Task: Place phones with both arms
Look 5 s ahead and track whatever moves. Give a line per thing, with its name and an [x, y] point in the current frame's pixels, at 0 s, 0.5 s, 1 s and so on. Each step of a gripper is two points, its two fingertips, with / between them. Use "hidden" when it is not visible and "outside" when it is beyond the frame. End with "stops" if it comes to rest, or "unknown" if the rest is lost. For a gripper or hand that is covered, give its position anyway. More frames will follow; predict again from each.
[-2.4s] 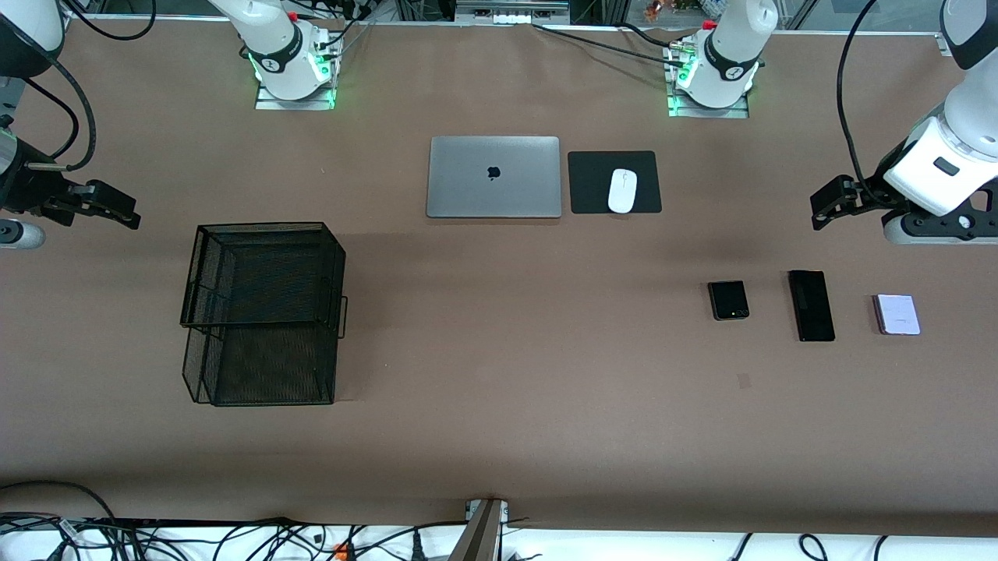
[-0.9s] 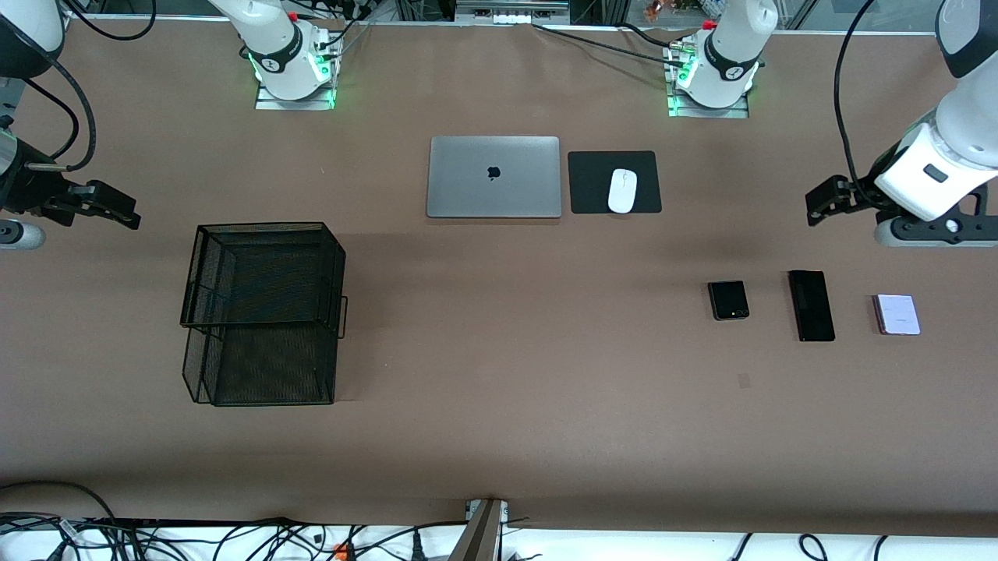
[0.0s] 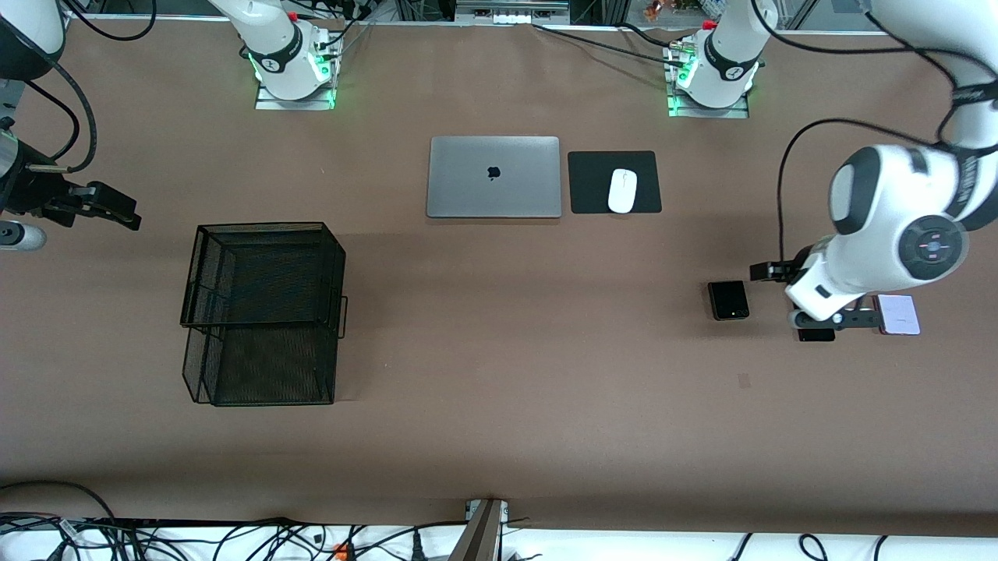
small black folded phone: [728, 299] [728, 299] [728, 299] [728, 299] [728, 302] hidden hidden hidden hidden [493, 282] [493, 282]
robot's left gripper: [755, 277]/[803, 276] [721, 285]/[762, 285] [715, 294]/[755, 292] [708, 296]/[746, 293] [709, 299]/[740, 297] [688, 300]/[725, 302] [556, 285]/[592, 290] [475, 271]/[507, 276] [492, 279]/[535, 278] [661, 294]/[709, 284] [785, 313]/[835, 312]
robot's right gripper: [75, 222]/[135, 225] [73, 224]/[134, 228] [73, 225]/[134, 228] [73, 225]/[133, 228] [73, 225]/[133, 228] [73, 225]/[133, 228] [73, 225]/[133, 228] [76, 226]/[135, 229] [83, 227]/[143, 229] [208, 246]/[263, 252] [405, 252]/[453, 263]

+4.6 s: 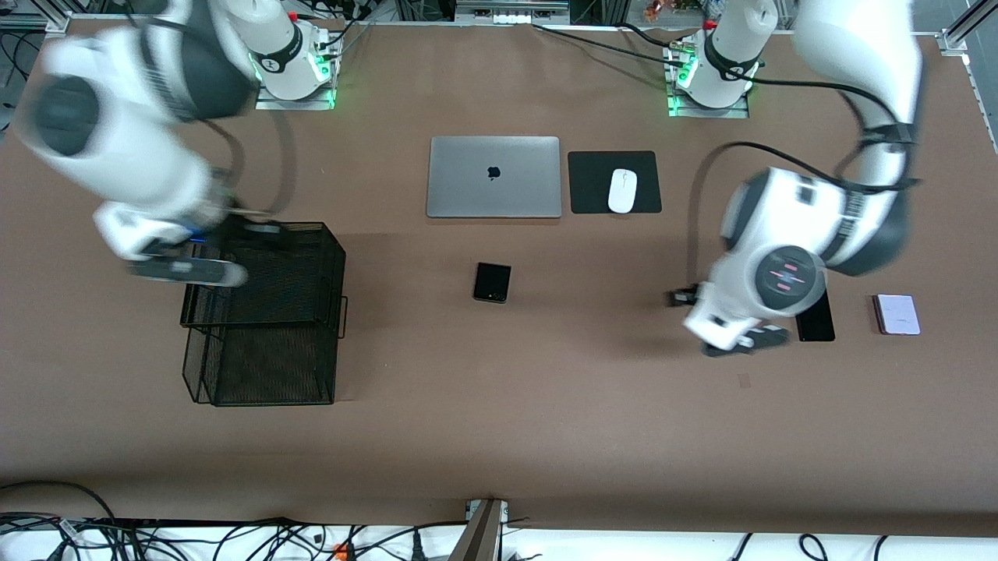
small black folded phone: [493, 282] [493, 282] [493, 282] hidden hidden hidden hidden hidden [217, 288] [226, 285] hidden
long black smartphone: [811, 305] [811, 305] [811, 305] [810, 305] [810, 304] [796, 303] [761, 301] [607, 283] [505, 277] [492, 277] [488, 277]
robot's left gripper: [679, 297]/[728, 288] [794, 316]/[844, 315] [810, 321]/[854, 324] [787, 307]/[827, 310] [790, 309]/[822, 312] [802, 303]/[837, 308] [758, 301]/[795, 314] [588, 283]/[623, 297] [484, 274]/[517, 282] [468, 272]/[505, 280] [503, 290]/[546, 296]
robot's right gripper: [230, 249]/[284, 254] [420, 251]/[467, 263] [471, 259]/[512, 272] [472, 276]/[511, 288] [473, 281]/[512, 291] [479, 284]/[512, 292] [430, 263]/[469, 272] [275, 277]/[319, 281] [201, 286]/[241, 286] [198, 283]/[241, 285] [183, 288]/[231, 290]

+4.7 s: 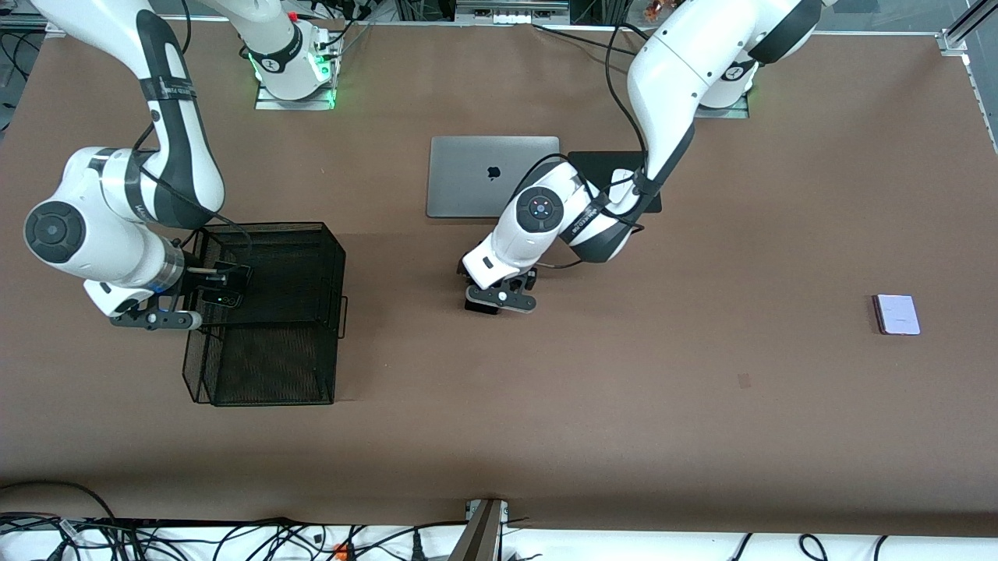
long black smartphone: [488, 277] [488, 277] [488, 277] [488, 277] [488, 277] [488, 277] [485, 277] [476, 274] [466, 271] [390, 263] [280, 253]
lavender folded phone: [897, 315] [897, 315] [897, 315] hidden [897, 315] [897, 315] [896, 316] [895, 319] [894, 322] [772, 309] [589, 289]
robot's left gripper: [469, 277]/[508, 286] [556, 300]/[602, 303] [714, 313]/[763, 311] [849, 312]/[901, 315] [898, 318]/[947, 324] [875, 314]/[917, 319] [873, 314]/[914, 319] [881, 320]/[917, 328] [891, 315]/[930, 328] [759, 325]/[799, 339] [581, 293]/[619, 302]
robot's right gripper: [193, 286]/[239, 289] [186, 285]/[237, 288] [317, 263]/[367, 276] [458, 251]/[504, 263] [472, 265]/[512, 275] [465, 269]/[503, 278] [467, 273]/[505, 282] [474, 276]/[504, 282] [468, 262]/[503, 270] [340, 271]/[381, 273] [262, 257]/[298, 253]

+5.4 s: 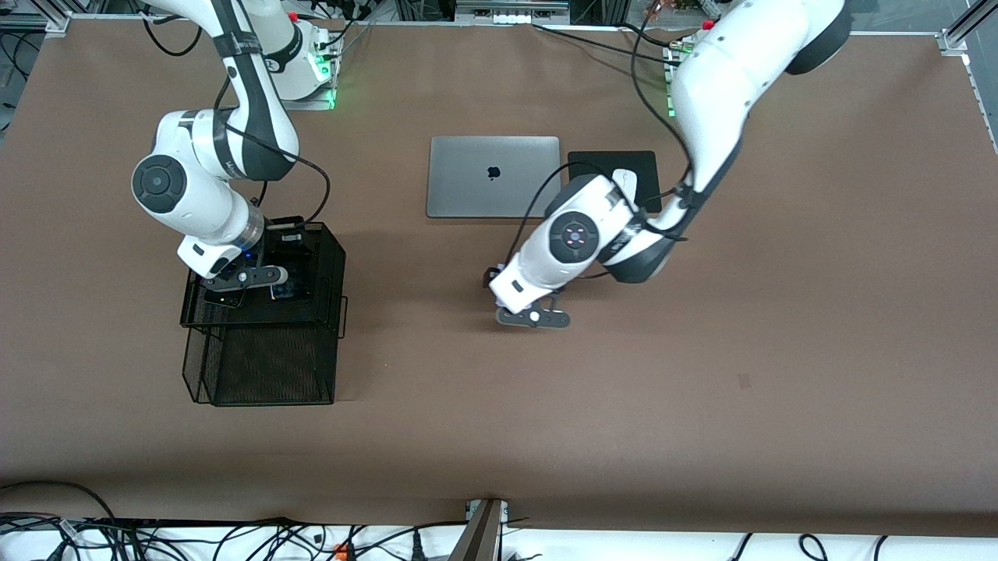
lavender folded phone: hidden hidden [491, 285] [491, 285] [491, 285] [491, 285] [491, 285] [476, 284] [387, 294] [254, 345] [245, 368]
robot's left gripper: [493, 287]/[529, 291] [470, 282]/[504, 287] [500, 287]/[543, 290] [625, 302]/[678, 300] [750, 301]/[810, 302] [807, 262]/[872, 260] [833, 208]/[899, 209] [838, 208]/[902, 210] [836, 212]/[901, 214] [830, 216]/[894, 218] [829, 216]/[893, 219]
robot's right gripper: [270, 260]/[305, 256] [241, 278]/[288, 274] [225, 275]/[275, 272] [336, 280]/[384, 285] [460, 275]/[503, 282] [469, 277]/[509, 285] [471, 285]/[507, 292] [466, 281]/[502, 288] [351, 283]/[396, 287] [203, 344]/[250, 342] [230, 370]/[270, 370]

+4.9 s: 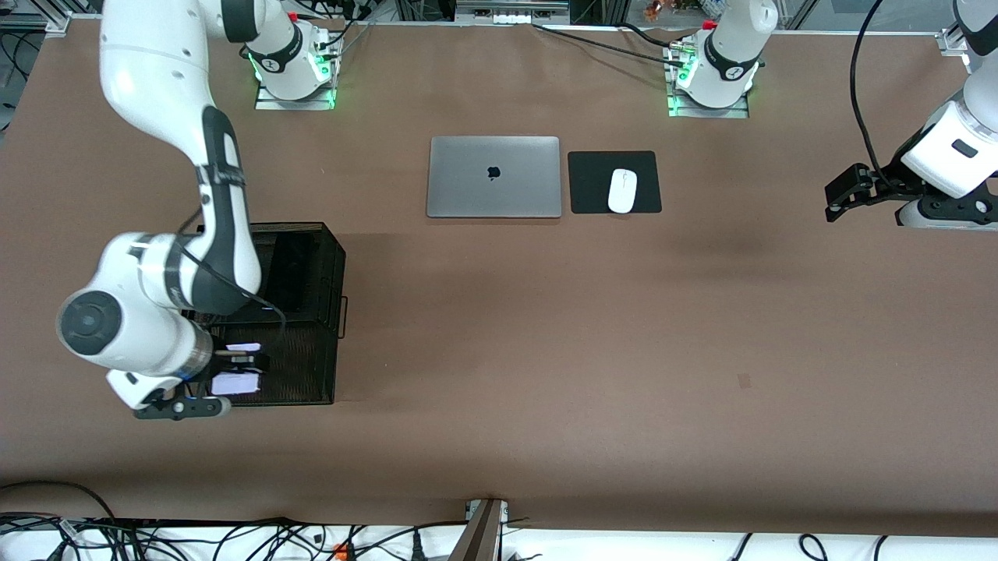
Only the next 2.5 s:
lavender folded phone: [239, 369] [263, 364] stops
robot's right gripper: [219, 371]/[260, 370] [245, 364]/[284, 363] [226, 370]/[272, 370] [159, 314]/[212, 314] [76, 244]/[139, 246] [56, 208]/[117, 210]

